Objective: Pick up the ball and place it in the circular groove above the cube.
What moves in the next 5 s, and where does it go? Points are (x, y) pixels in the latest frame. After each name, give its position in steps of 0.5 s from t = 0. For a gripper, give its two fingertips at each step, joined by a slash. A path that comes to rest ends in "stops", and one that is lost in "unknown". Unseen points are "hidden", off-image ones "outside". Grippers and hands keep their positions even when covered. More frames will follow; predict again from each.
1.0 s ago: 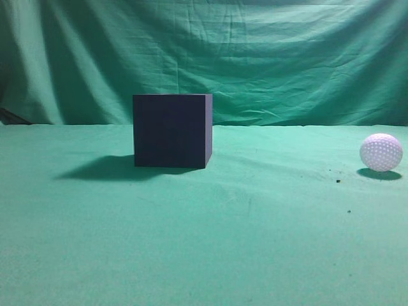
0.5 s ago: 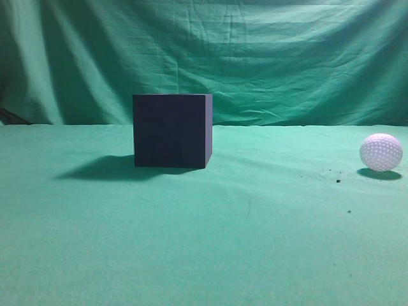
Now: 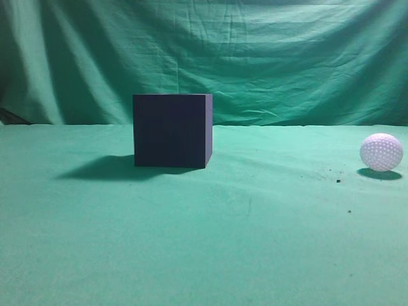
white dimpled ball: (381, 152) (381, 152) (381, 152) (381, 152) (381, 152) (379, 144) (369, 116) (261, 44) (192, 51) (175, 87) (176, 94)
robot's right gripper: outside outside outside outside (368, 120)/(404, 118) (352, 159)/(391, 154) (364, 158)/(387, 155) (250, 35)/(272, 40) (159, 74)/(180, 77) (150, 85)/(185, 88) (175, 19)/(176, 19)

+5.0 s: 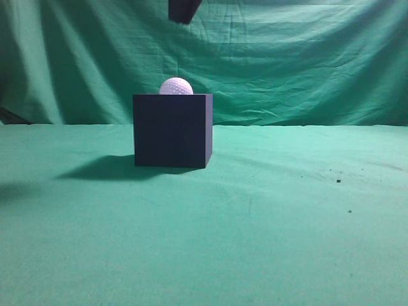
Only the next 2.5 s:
robot's right gripper: (175, 19)/(176, 19) outside outside stops

